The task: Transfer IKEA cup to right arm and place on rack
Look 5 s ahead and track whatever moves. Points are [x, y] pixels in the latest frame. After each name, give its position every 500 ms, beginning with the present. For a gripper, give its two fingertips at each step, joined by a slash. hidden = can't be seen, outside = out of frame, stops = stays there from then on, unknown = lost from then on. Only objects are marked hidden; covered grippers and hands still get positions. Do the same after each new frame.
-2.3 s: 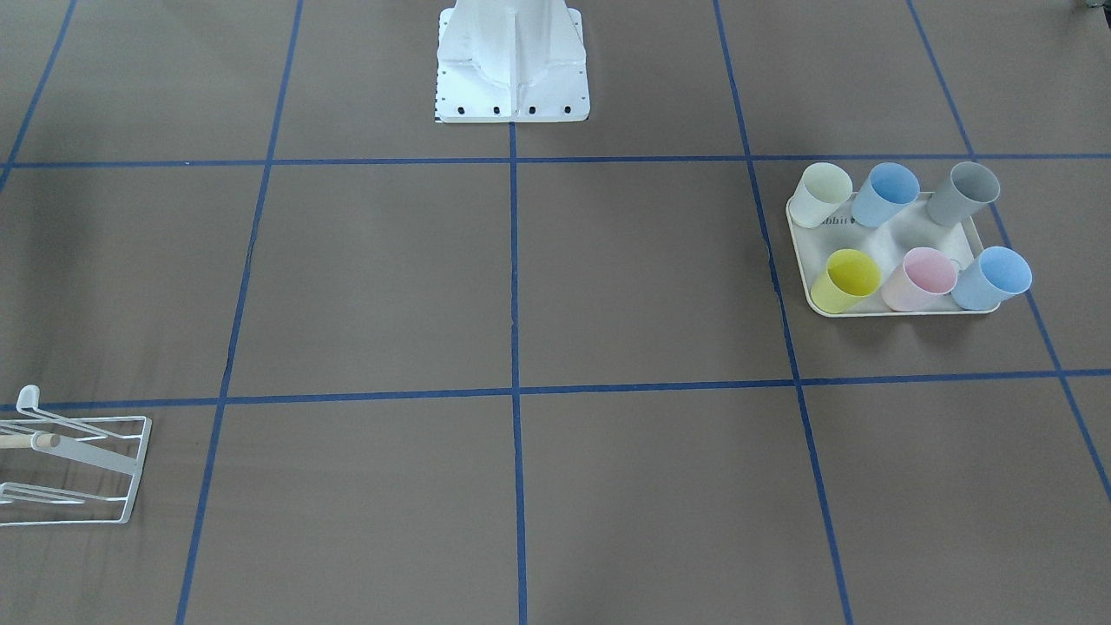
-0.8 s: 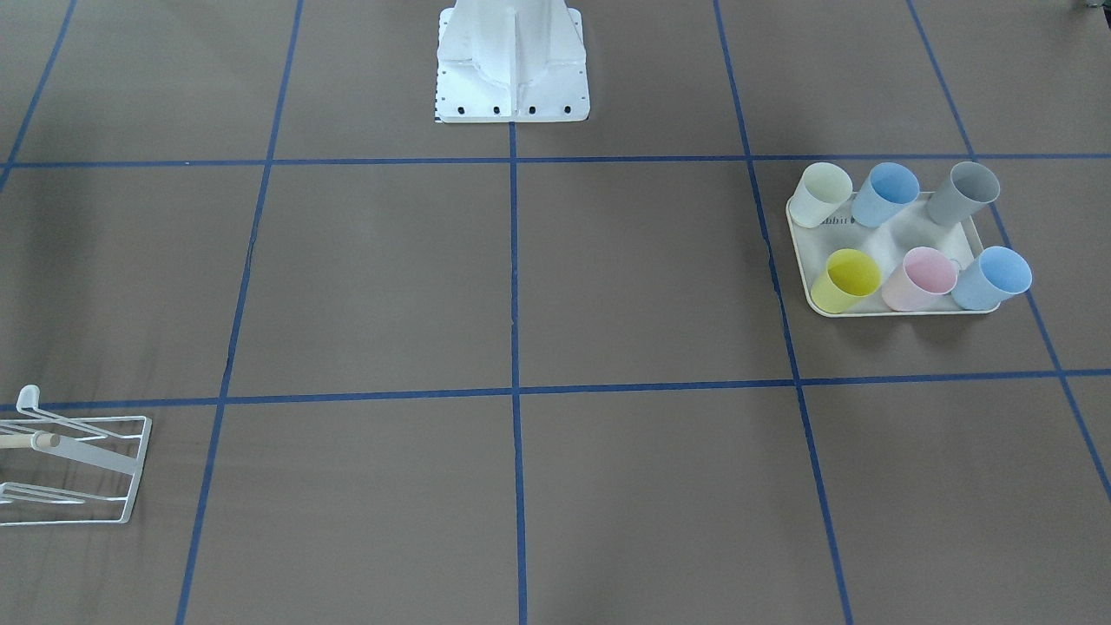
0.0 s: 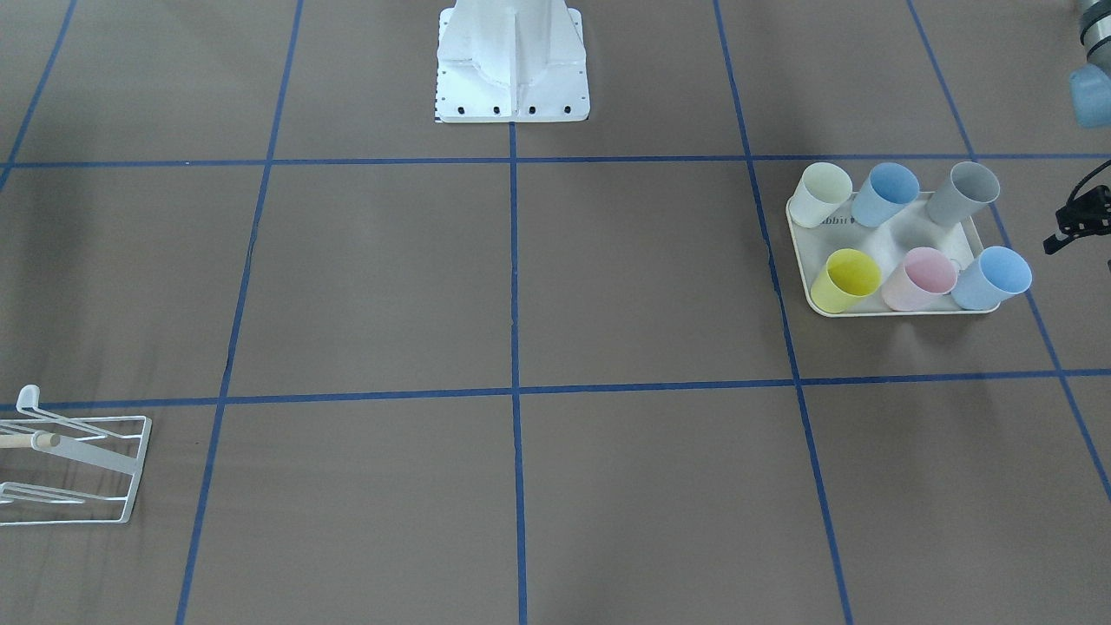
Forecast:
light blue cup: [993, 278] [993, 278] [993, 278] [993, 278] [995, 280] [1000, 282] [1015, 282] [1042, 277] [1069, 273] [963, 271] [823, 268]
robot's left gripper: [1107, 268]/[1047, 250] [1104, 281]/[1047, 265] [1090, 289]/[1033, 273] [1063, 293]/[1011, 275] [1044, 294]/[1014, 283] [1026, 293]/[1024, 293] [1062, 290]/[1060, 289] outside outside [1002, 268]/[1001, 267] [793, 269]/[792, 268]
robot's right gripper: outside outside outside outside outside outside outside outside [109, 270]/[41, 282] [309, 261]/[250, 267] [424, 248]/[379, 240]

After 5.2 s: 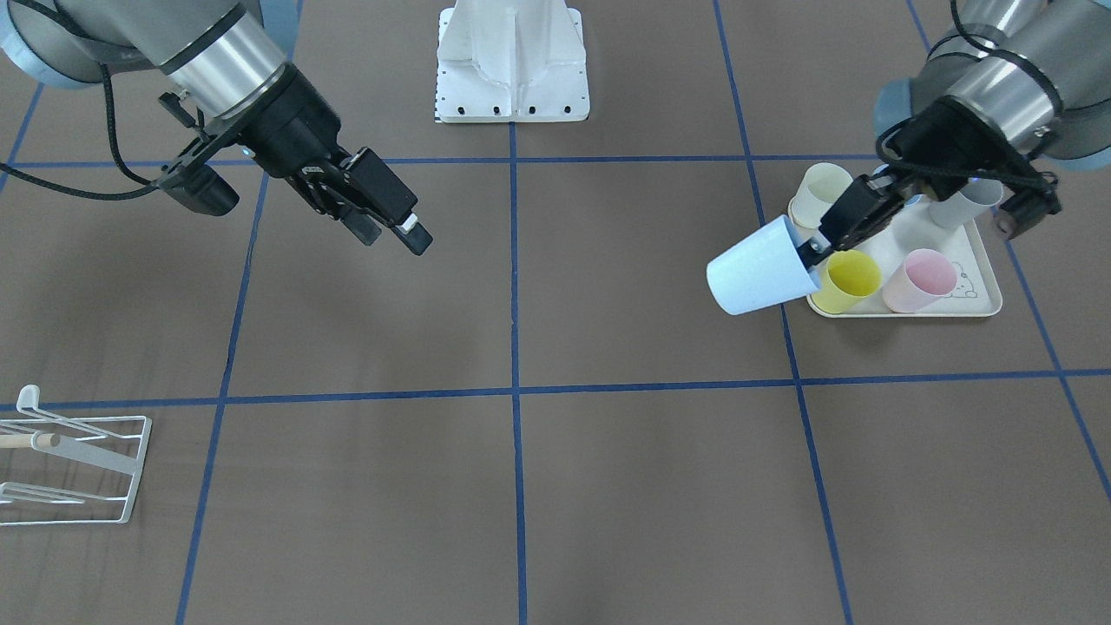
light blue cup: [760, 267] [694, 229] [638, 200] [606, 191] [581, 181] [569, 172] [562, 168] [536, 178] [425, 224] [248, 297] [72, 371]
robot's left gripper: [742, 252]/[742, 251] [714, 225]/[714, 224] [648, 215]/[649, 214] [617, 207]/[617, 206] [595, 196]/[595, 195] [585, 191]/[585, 191] [581, 200]/[587, 184] [590, 205]/[602, 175] [602, 213]/[616, 182] [606, 219]/[621, 188] [606, 228]/[618, 199]
robot's right gripper: [447, 257]/[416, 245] [472, 250]/[464, 235] [524, 213]/[512, 204] [549, 197]/[538, 191] [556, 198]/[546, 191] [560, 193]/[550, 187] [564, 185]/[556, 183] [547, 196]/[540, 195] [425, 240]/[420, 240] [226, 321]/[218, 322] [51, 387]/[15, 385]

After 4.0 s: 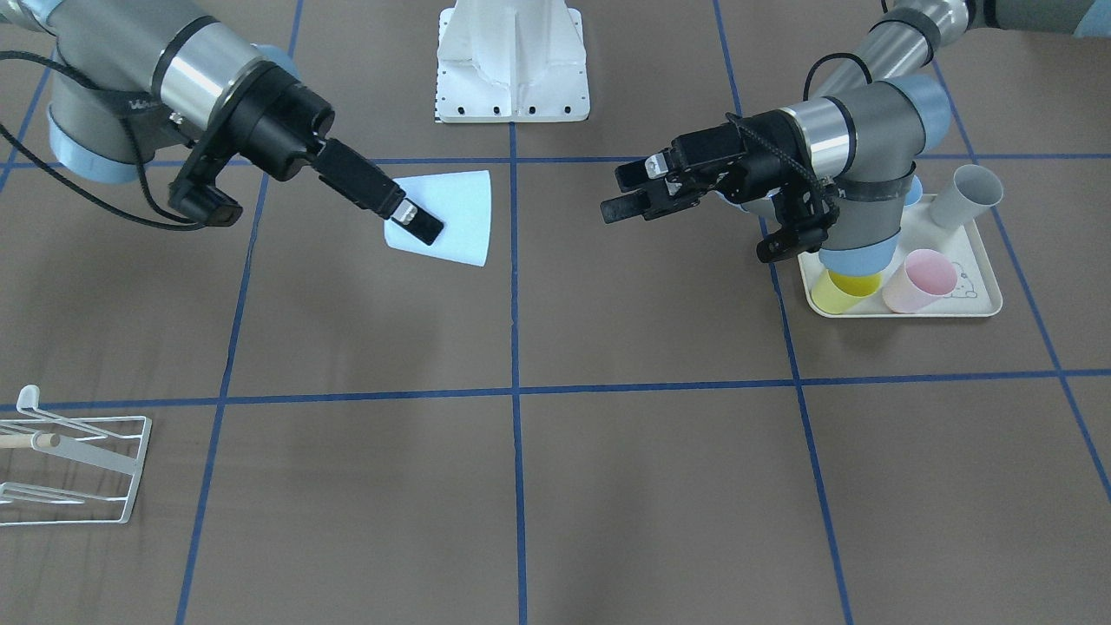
light blue cup: [441, 217] [264, 291] [88, 365] [14, 375] [7, 370] [20, 370] [29, 372] [32, 377] [36, 383] [42, 389] [49, 395]
robot's left gripper: [601, 212]/[615, 181] [606, 218]/[621, 187] [606, 228]/[618, 198] [606, 230]/[617, 201] [603, 231]/[613, 203] [603, 232]/[614, 204] [605, 232]/[615, 204] [604, 232]/[614, 203] [604, 231]/[615, 202] [604, 231]/[615, 203] [625, 244]/[634, 213]
robot's right gripper: [440, 235]/[435, 235] [246, 312]/[239, 314] [64, 384]/[31, 383] outside [4, 366]/outside [19, 368]/outside [20, 376]/outside [20, 383]/outside [37, 390]/outside [47, 393]/outside [68, 381]/outside

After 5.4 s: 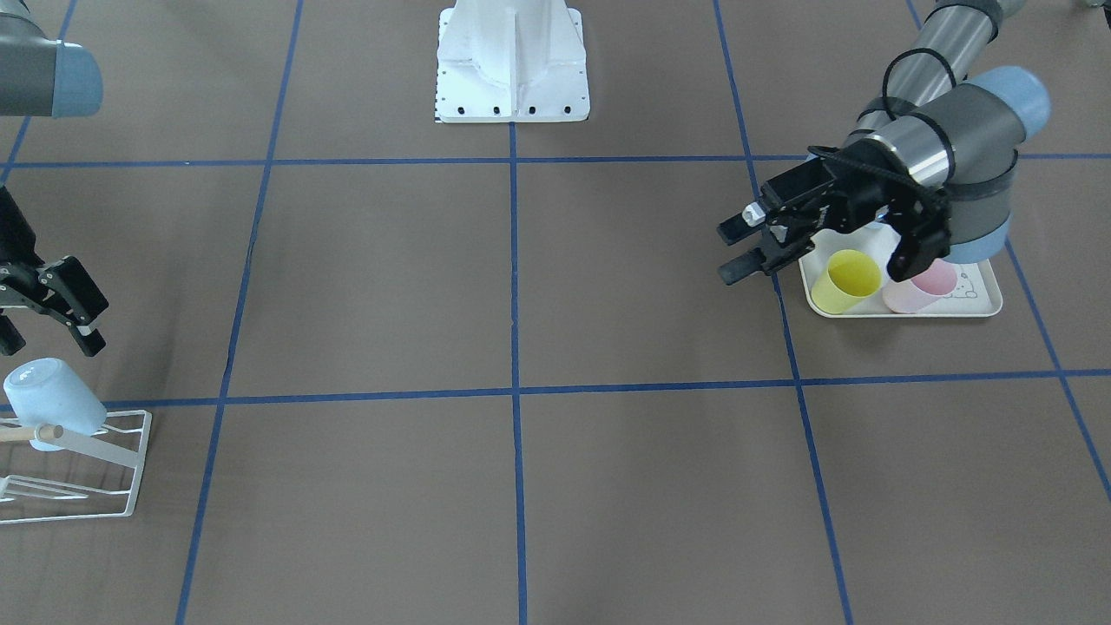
grey cup: hidden hidden [965, 196] [965, 196] [965, 196] [965, 196] [989, 187] [1016, 178] [1016, 193] [946, 220] [834, 223]
robot's left gripper: [717, 276]/[717, 238] [920, 267]/[897, 226] [1035, 230]/[988, 204] [1060, 201]/[1010, 187] [1050, 197]/[1002, 185] [1023, 204]/[980, 192] [971, 199]/[968, 198] [1029, 185]/[1027, 185] [1033, 200]/[1032, 200] [981, 242]/[980, 241] [820, 251]/[820, 250]
robot's right gripper: [92, 352]/[17, 351] [118, 328]/[48, 329] [129, 325]/[58, 327] [157, 313]/[88, 316] [175, 304]/[109, 307] [178, 303]/[113, 306] [181, 305]/[115, 308] [182, 308]/[116, 310] [245, 289]/[186, 292] [431, 204]/[386, 213] [535, 114]/[509, 128]

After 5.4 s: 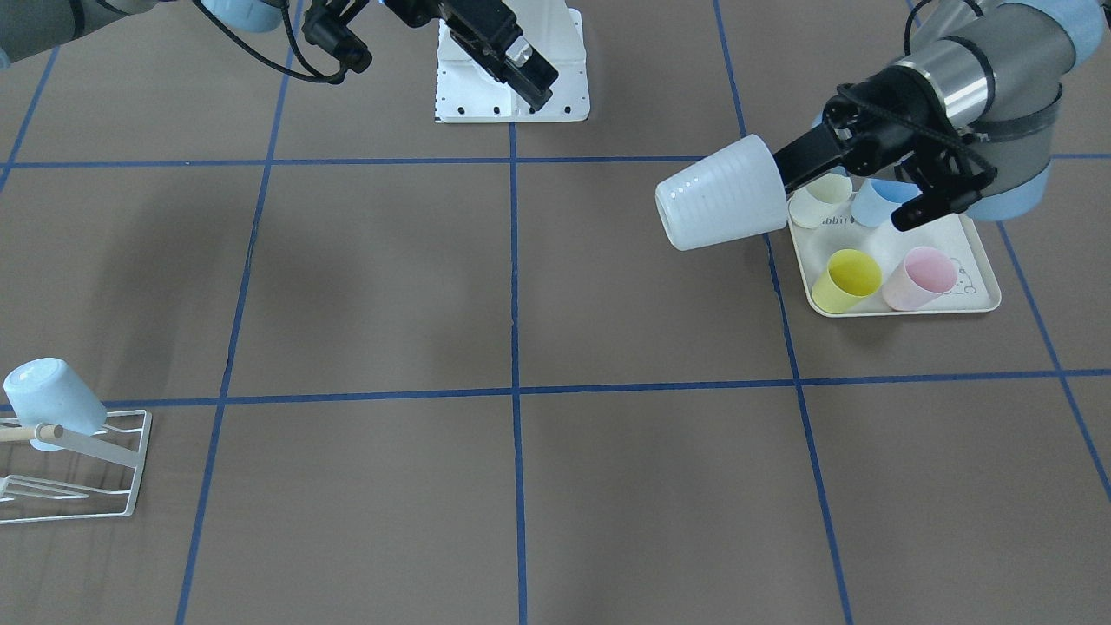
grey cup: [722, 194] [641, 159] [583, 131] [578, 120] [572, 110] [572, 104] [551, 108] [490, 130] [421, 154] [282, 211] [158, 260]
robot's left gripper: [715, 215]/[716, 214] [619, 167]/[619, 166] [579, 148]/[579, 147] [574, 139]/[574, 138] [570, 126]/[570, 125] [570, 122]/[570, 121] [570, 124]/[572, 111] [586, 137]/[592, 105] [619, 174]/[623, 140] [693, 212]/[697, 170] [778, 251]/[769, 204]
robot's right gripper: [551, 87]/[546, 103] [550, 111]/[553, 119] [556, 115]/[556, 125] [552, 115]/[552, 127] [551, 118]/[551, 130] [554, 122]/[553, 132] [557, 125]/[556, 133] [524, 140]/[522, 150] [405, 170]/[404, 183] [270, 236]/[255, 247] [138, 268]/[103, 276]

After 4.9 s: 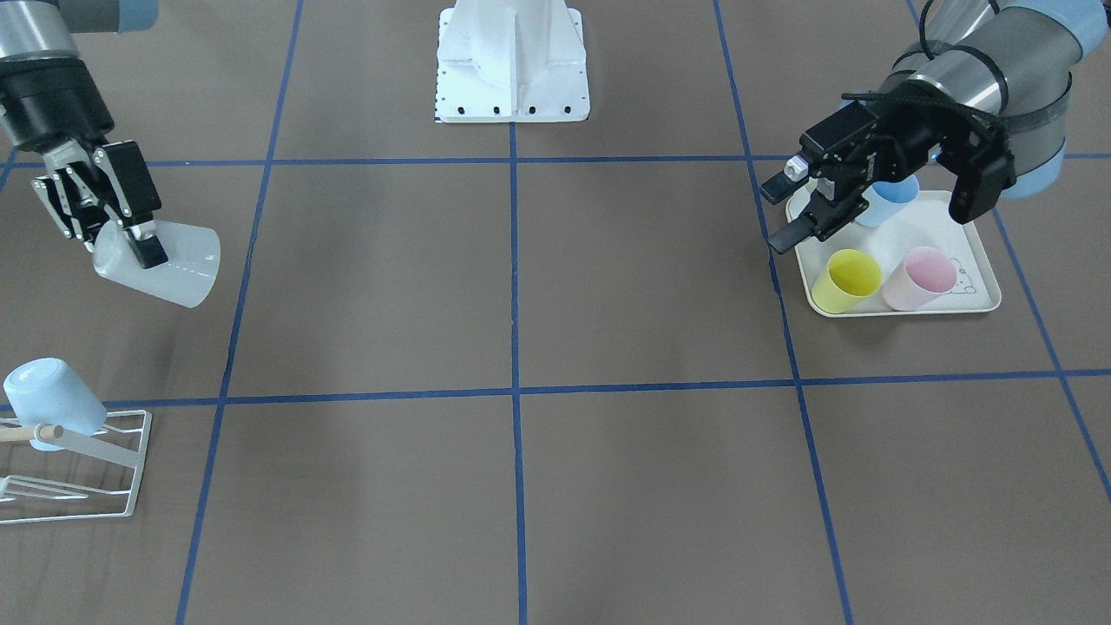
grey cup: [158, 260] hidden hidden hidden hidden hidden hidden hidden [2, 415] stops
robot's left gripper: [769, 247]/[762, 200] [820, 276]/[796, 230] [822, 279]/[797, 237] [821, 279]/[796, 237] [821, 276]/[796, 232] [821, 272]/[796, 227] [820, 271]/[795, 226] [819, 271]/[794, 226] [824, 274]/[798, 228] [952, 301]/[899, 259] [1074, 280]/[1003, 255]
robot's right gripper: [155, 266]/[123, 274] [13, 275]/outside outside outside outside outside outside outside outside outside [36, 330]/outside

